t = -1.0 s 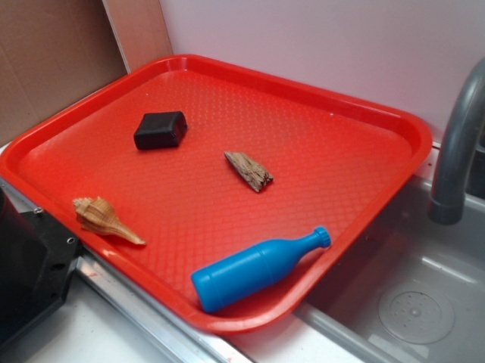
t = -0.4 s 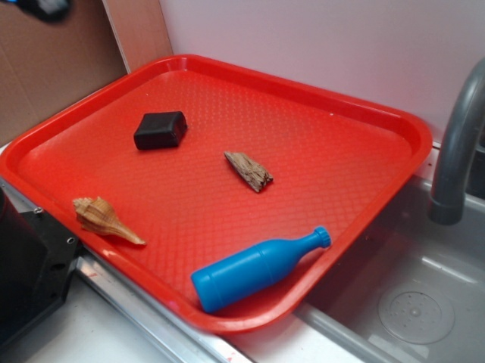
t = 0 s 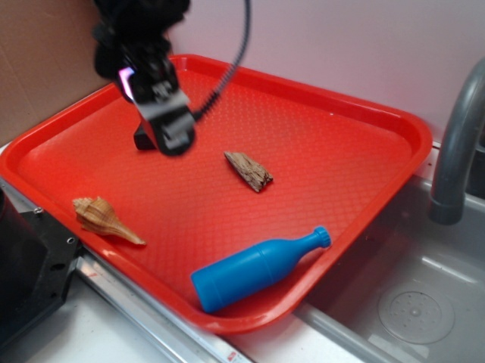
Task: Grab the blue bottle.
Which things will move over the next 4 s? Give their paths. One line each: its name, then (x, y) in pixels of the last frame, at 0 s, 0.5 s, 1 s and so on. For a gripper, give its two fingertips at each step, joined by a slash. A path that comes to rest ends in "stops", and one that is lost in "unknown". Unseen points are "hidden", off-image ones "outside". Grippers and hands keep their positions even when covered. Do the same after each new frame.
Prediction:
blue plastic bottle: (256, 268) (256, 268) (256, 268) (256, 268) (254, 267) (252, 265) (233, 260) (174, 235) (94, 94)
robot's right gripper: (152, 108)/(180, 145) (192, 180)/(219, 222) (192, 180)/(219, 222) (244, 238)/(270, 295) (229, 256)/(251, 309) (260, 257)/(283, 310) (271, 259)/(286, 302) (206, 239)/(218, 279) (127, 71)/(147, 99)

